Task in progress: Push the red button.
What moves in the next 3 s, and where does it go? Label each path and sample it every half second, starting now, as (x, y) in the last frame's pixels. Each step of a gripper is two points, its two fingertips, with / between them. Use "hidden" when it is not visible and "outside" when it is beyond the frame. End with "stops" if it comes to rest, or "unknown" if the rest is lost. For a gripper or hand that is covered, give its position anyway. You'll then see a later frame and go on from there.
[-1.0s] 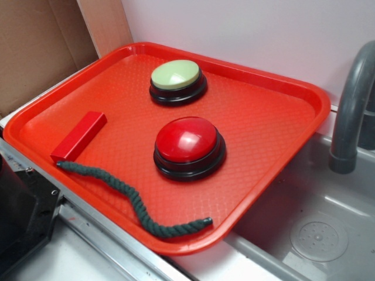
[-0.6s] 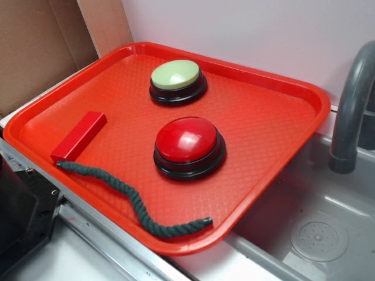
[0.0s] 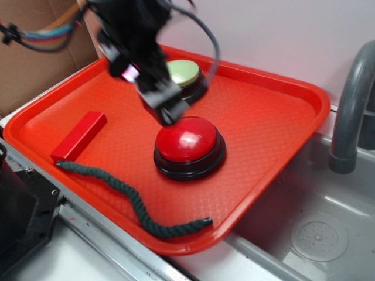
robot's right gripper: (137, 82)/(166, 116) (177, 117)/(207, 147) (178, 131)/(208, 160) (177, 87)/(206, 112) (134, 59)/(167, 77) (113, 43)/(148, 58) (107, 35)/(143, 47)

